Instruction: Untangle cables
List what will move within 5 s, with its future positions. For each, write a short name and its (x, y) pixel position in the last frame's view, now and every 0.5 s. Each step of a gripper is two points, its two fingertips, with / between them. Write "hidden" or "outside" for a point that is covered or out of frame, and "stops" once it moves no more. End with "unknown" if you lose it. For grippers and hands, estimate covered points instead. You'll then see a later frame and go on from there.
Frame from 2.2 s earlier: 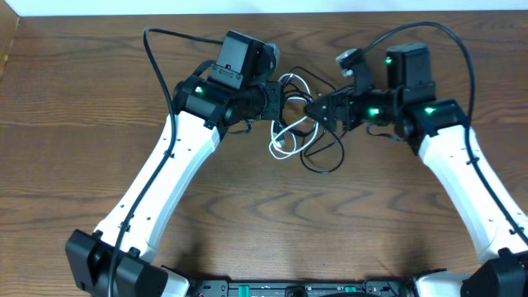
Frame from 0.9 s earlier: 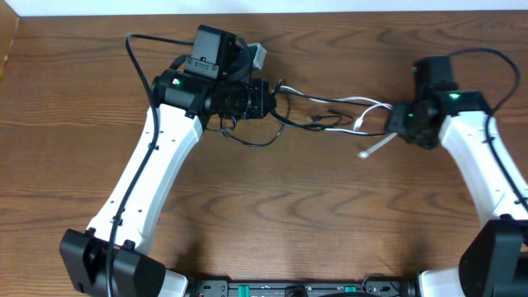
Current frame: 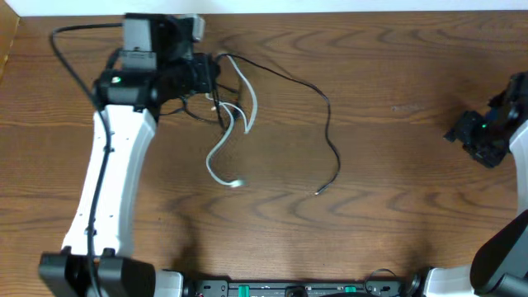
white cable: (232, 124) (260, 115) (311, 131) (314, 127) (309, 121) (306, 122) (307, 116) (327, 88) (344, 69) (355, 83) (386, 103)
long black cable: (285, 107) (286, 107) (308, 125) (309, 128) (285, 128) (278, 126) (274, 122) (285, 111) (295, 107) (304, 128) (304, 128)
thin black cable: (210, 99) (227, 106) (279, 139) (278, 148) (272, 144) (272, 141) (273, 139) (277, 139) stops
robot's left gripper: (217, 68)/(218, 68) (249, 60)/(250, 60) (297, 97)/(299, 97) (285, 115)/(310, 121) (262, 90)/(292, 99) (206, 99)/(238, 99) (216, 108)/(245, 109) (218, 110)/(247, 110) (219, 109)/(247, 109) (239, 113)/(265, 116) (247, 124)/(271, 126)
robot's right gripper: (448, 135)/(471, 152) (408, 107)/(428, 116) (404, 104)/(423, 112) (398, 108)/(420, 117) (370, 101)/(393, 107) (314, 112)/(337, 117) (296, 110)/(309, 115) (309, 61)/(309, 61) (386, 17)/(386, 17) (400, 13)/(400, 13) outside

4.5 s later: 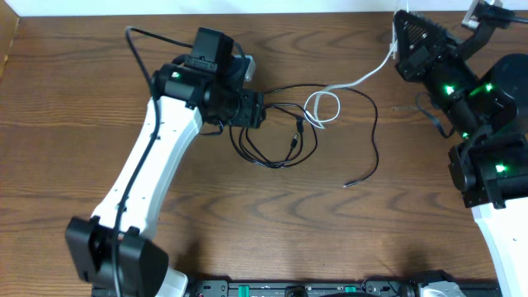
white cable: (355, 83) (386, 103) (417, 124) (429, 132) (430, 136) (433, 132) (437, 124) (441, 117) (425, 99) (375, 103) (318, 114)
robot's left gripper: (239, 113)/(265, 116) (247, 124)/(271, 126) (260, 118)/(283, 122) (310, 125)/(329, 137) (333, 142)/(348, 159) (351, 158)/(363, 174) (362, 170)/(372, 187) (357, 158)/(357, 159) (353, 105)/(354, 106) (336, 71)/(337, 71) (324, 61)/(326, 60)
robot's right gripper: (400, 13)/(400, 13) outside outside outside outside outside (526, 55)/(526, 55) (516, 66)/(516, 66) (503, 82)/(503, 82) (450, 86)/(450, 86) (345, 79)/(347, 78)

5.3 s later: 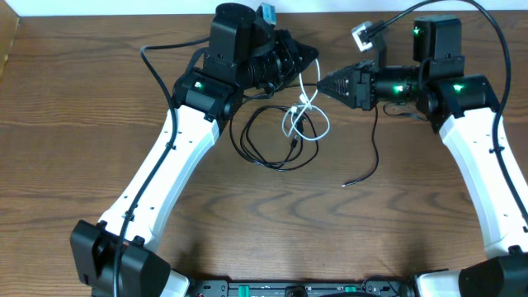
white cable: (306, 107) (304, 103) (299, 95) (295, 85) (291, 83) (344, 78) (454, 40) (495, 66) (516, 50) (510, 76) (512, 83)
robot's left gripper: (315, 53)/(316, 51) (316, 46)/(317, 44) (300, 25)/(300, 24) (306, 16)/(307, 14) (287, 13)/(287, 12) (261, 64)/(279, 46) (257, 79)/(279, 68) (257, 78)/(279, 68) (257, 79)/(281, 69) (261, 80)/(287, 72) (256, 87)/(283, 83)
robot's right gripper: (319, 85)/(325, 81) (315, 85)/(328, 81) (286, 86)/(296, 76) (270, 79)/(275, 76) (294, 66)/(294, 66) (369, 19)/(369, 19) outside outside outside outside (503, 17)/outside

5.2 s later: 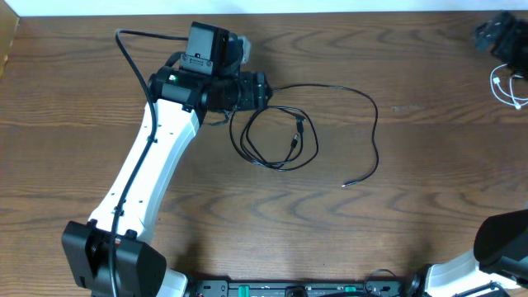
long black cable: (304, 128) (304, 128) (304, 128) (304, 128) (304, 128) (298, 122) (281, 100) (243, 84) (223, 100) (235, 101) (248, 103)
robot's left gripper: (240, 95)/(269, 93) (231, 109)/(259, 111) (246, 78)/(273, 87) (275, 85)/(297, 100) (276, 76)/(297, 93) (271, 85)/(273, 86) (247, 72)/(249, 73) (244, 14)/(246, 14) outside (250, 10)/(252, 9) (240, 8)/(241, 7)
robot's right gripper: (472, 30)/(507, 52) (408, 46)/(440, 56) (402, 59)/(431, 68) (403, 62)/(432, 71) (403, 67)/(434, 75) (403, 73)/(433, 81) (403, 72)/(433, 81) (380, 69)/(409, 72) (327, 83)/(342, 69) (277, 94)/(278, 66) (261, 67)/(262, 42)

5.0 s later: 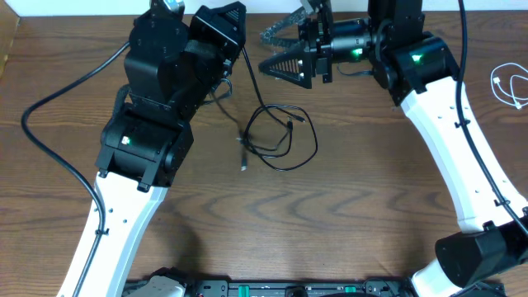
long black cable: (248, 103) (258, 96) (316, 72) (406, 54) (488, 102) (500, 101) (500, 91) (501, 80) stops
robot's left gripper: (240, 8)/(241, 7) (240, 12)/(241, 11) (236, 30)/(246, 9) (234, 42)/(246, 22) (236, 52)/(253, 32) (236, 53)/(255, 36) (233, 56)/(257, 45) (185, 92)/(210, 84) (145, 102)/(170, 89) (128, 115)/(155, 99) (128, 117)/(155, 101)
robot's right gripper: (261, 67)/(262, 42) (244, 66)/(245, 59) (283, 20)/(283, 20) outside outside outside outside (372, 51)/(402, 59) (270, 112)/(296, 102) (245, 150)/(261, 134) (245, 160)/(257, 147)

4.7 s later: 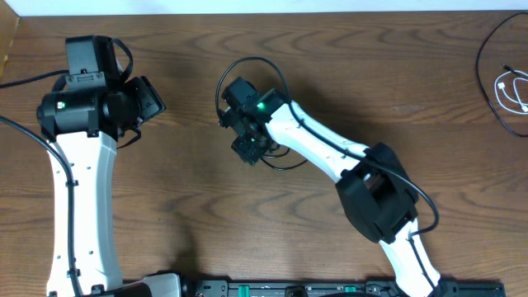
thin black cable: (280, 136) (280, 136) (283, 134) (299, 115) (341, 99) (388, 93) stops
robot's left gripper: (128, 115)/(155, 99) (128, 117)/(155, 101) (129, 118)/(155, 102) (129, 118)/(155, 102) (129, 117)/(155, 102) (128, 114)/(155, 98) (140, 112)/(166, 97) (177, 113)/(204, 102) (188, 114)/(216, 104) stops
robot's right gripper: (244, 157)/(257, 143) (248, 157)/(258, 146) (253, 154)/(253, 154) (280, 127)/(280, 127) outside outside (513, 15)/outside (404, 60)/(424, 60) (364, 97)/(382, 92) (351, 102)/(380, 90) (353, 106)/(376, 97)

